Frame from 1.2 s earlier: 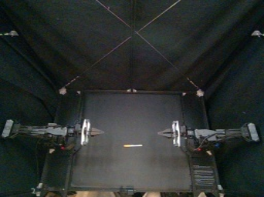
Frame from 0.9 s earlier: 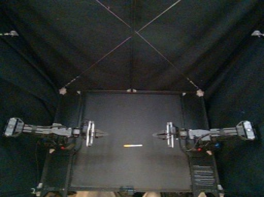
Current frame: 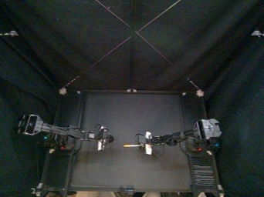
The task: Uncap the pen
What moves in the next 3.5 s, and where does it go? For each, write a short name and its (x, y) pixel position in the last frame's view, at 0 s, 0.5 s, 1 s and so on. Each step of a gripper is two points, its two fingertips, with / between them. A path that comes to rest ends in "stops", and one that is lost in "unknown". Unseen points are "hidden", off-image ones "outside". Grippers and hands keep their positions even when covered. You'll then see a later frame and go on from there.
white pen body: (134, 146) (134, 146) (134, 146) (130, 138) (130, 137) (130, 137) (134, 136) (137, 135)
orange pen cap: (127, 146) (127, 146) (127, 146) (123, 138) (122, 137) (122, 137) (120, 137) (118, 136)
robot's left gripper: (115, 139)/(114, 144) (117, 137)/(115, 146) (119, 136)/(117, 145) (121, 136)/(119, 145) (121, 133)/(120, 142) (121, 135)/(121, 140) (120, 135)/(119, 139) (116, 134)/(116, 138)
robot's right gripper: (142, 152)/(142, 145) (142, 153)/(142, 145) (142, 150)/(142, 148) (137, 142)/(137, 139) (137, 142)/(137, 139) (137, 141)/(137, 139) (141, 140)/(141, 138) (144, 139)/(144, 137)

